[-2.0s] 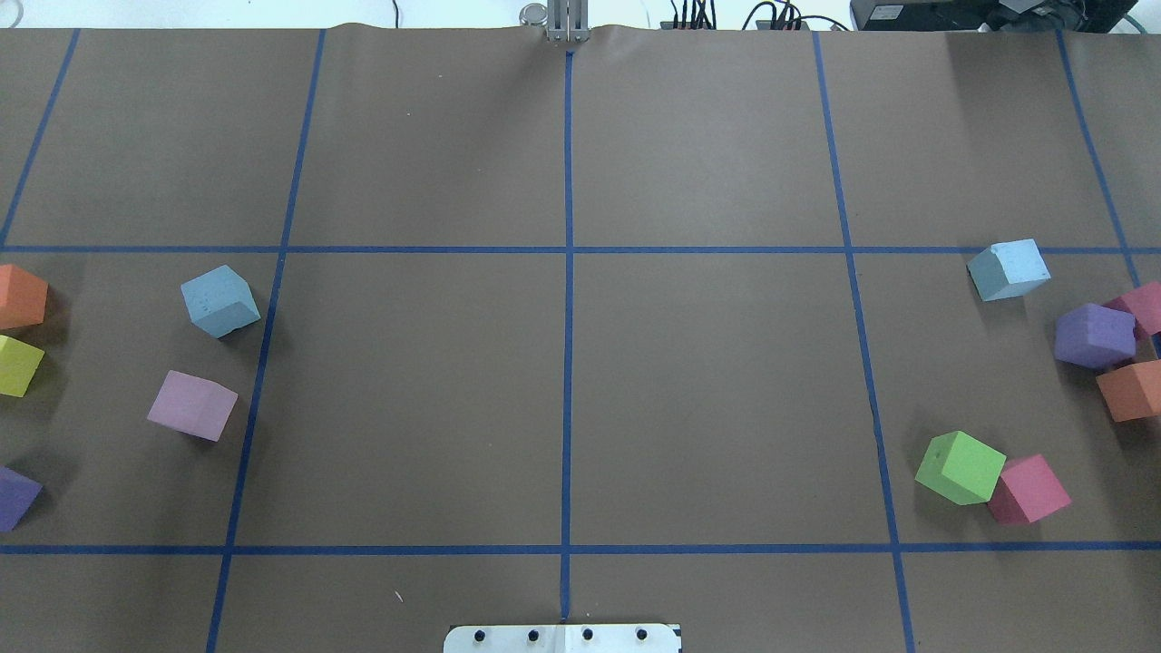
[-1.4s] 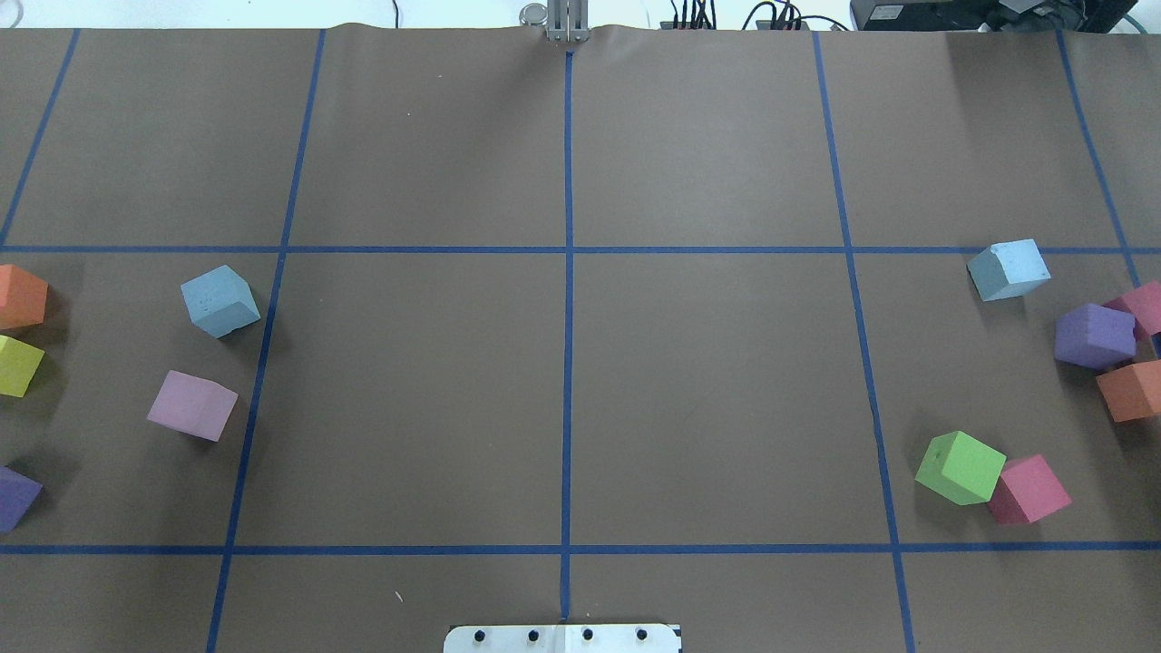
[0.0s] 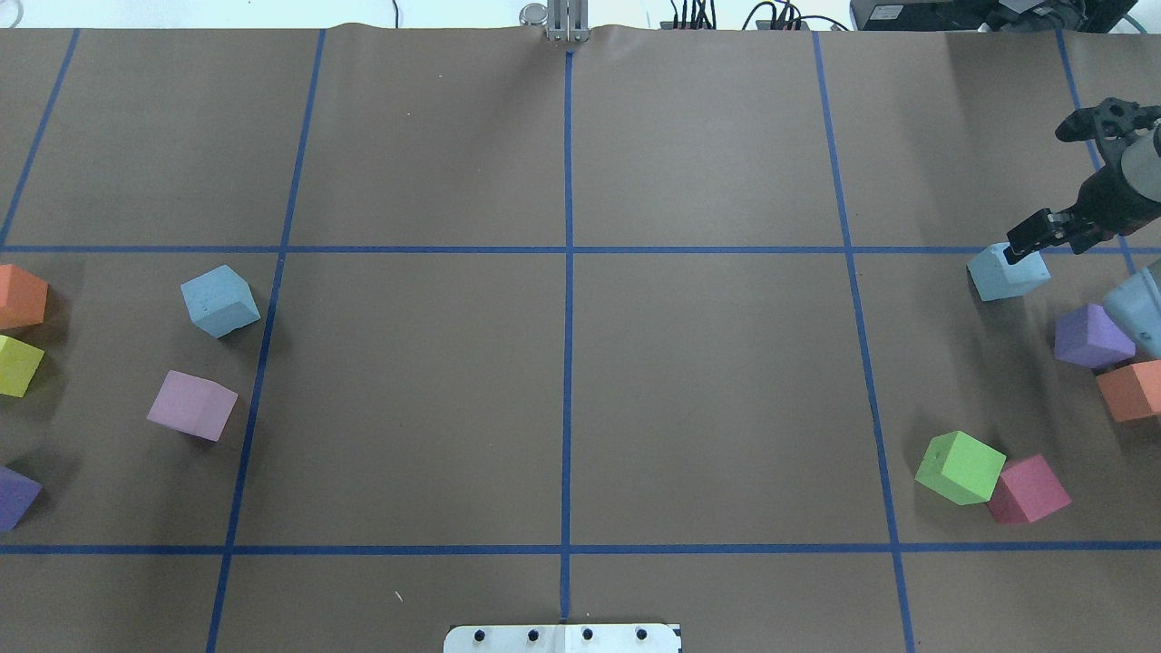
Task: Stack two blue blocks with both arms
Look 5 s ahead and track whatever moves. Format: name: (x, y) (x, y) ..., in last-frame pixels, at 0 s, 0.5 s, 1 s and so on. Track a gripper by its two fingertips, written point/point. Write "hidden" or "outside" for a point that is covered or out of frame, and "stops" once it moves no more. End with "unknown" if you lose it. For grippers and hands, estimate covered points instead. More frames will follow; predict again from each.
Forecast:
light blue block: (1009, 270) (1009, 270) (1003, 268) (947, 247) (892, 226) (697, 279) (597, 311) (556, 345) (554, 357) stops
robot's right gripper: (1009, 258)/(1070, 248) (993, 275)/(1051, 264) (981, 282)/(1037, 269) (976, 274)/(1013, 265) (873, 236)/(913, 231) (677, 280)/(719, 282) (536, 336)/(578, 341) (526, 361)/(569, 365) (533, 364)/(576, 366) (540, 366)/(582, 368) (535, 361)/(587, 364)

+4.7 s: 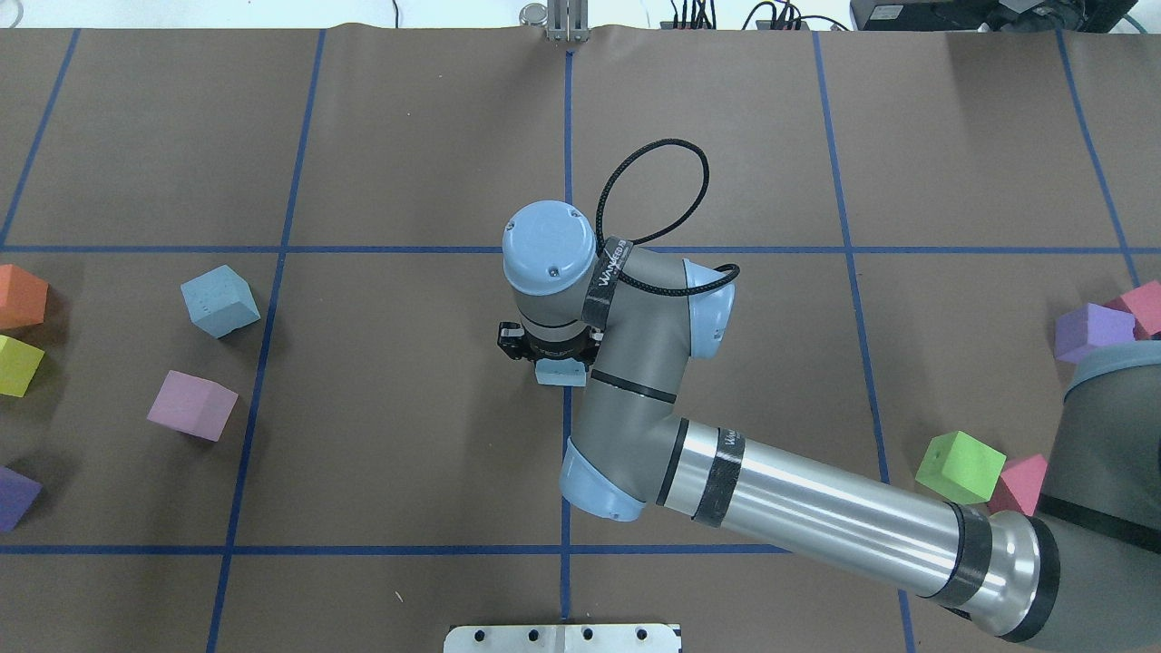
robot's left gripper: outside outside outside outside outside/(24, 204) (66, 189)/(115, 222) (134, 213)/(178, 246) (179, 232)/(212, 270) (198, 252)/(228, 293) (193, 261)/(226, 307) (203, 283)/(233, 332)
robot's right gripper: (541, 365)/(583, 367) (524, 348)/(587, 351) (567, 264)/(643, 267) (766, 224)/(840, 213) (1050, 205)/(1119, 181) outside outside outside stops

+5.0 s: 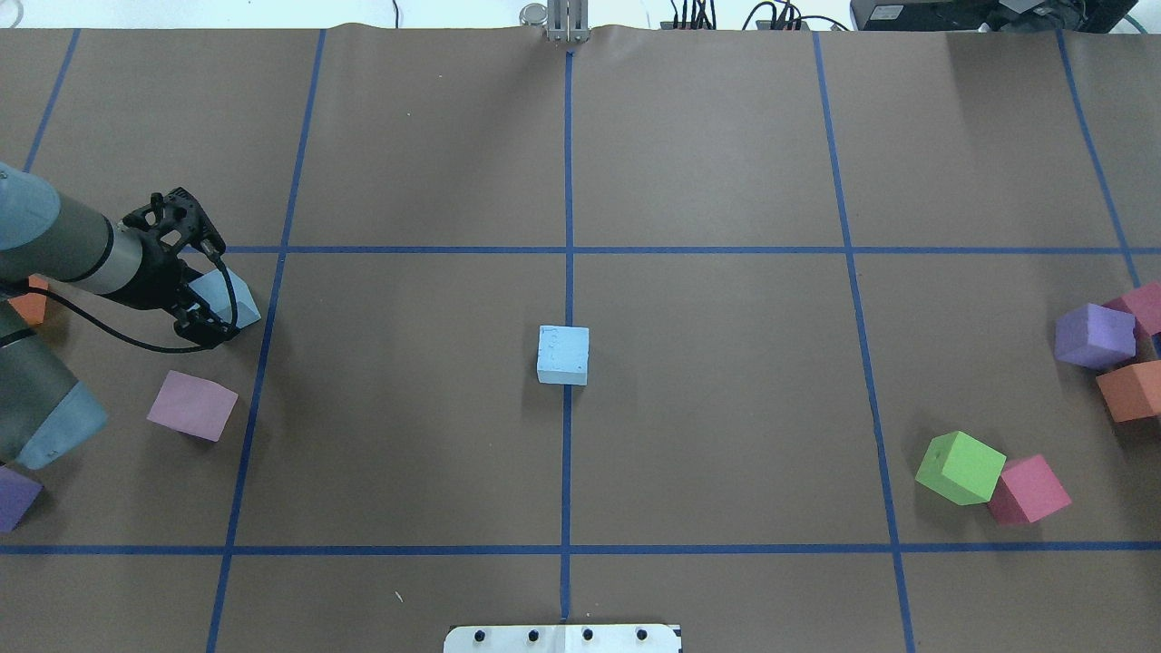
light blue block: (221, 301) (226, 303) (307, 306) (394, 309) (482, 314) (559, 324) stops
robot's left gripper: (203, 283)/(233, 332) (210, 298)/(239, 343) (240, 306)/(257, 335) (337, 283)/(369, 303) (501, 344)/(544, 346) (539, 338)/(582, 338) (539, 348)/(581, 348) (539, 349)/(583, 352) (532, 342)/(586, 346) (521, 321)/(595, 333) (426, 298)/(501, 319)

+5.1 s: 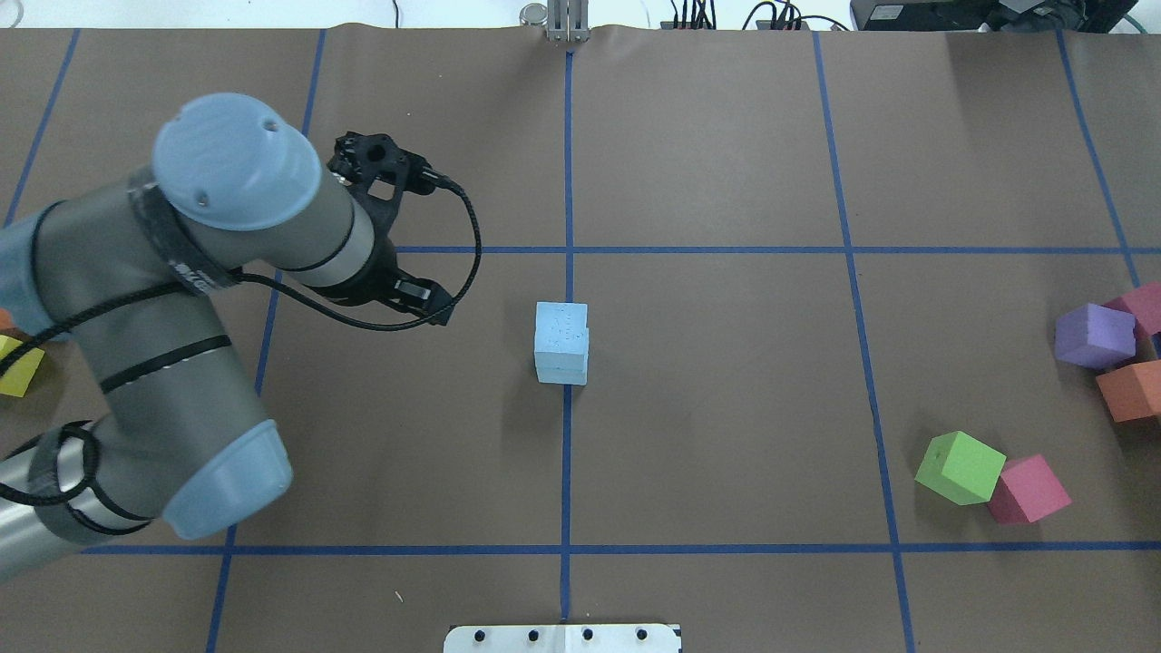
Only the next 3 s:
robot's left gripper: (381, 291)/(454, 317) (155, 248)/(218, 283) outside outside outside outside outside

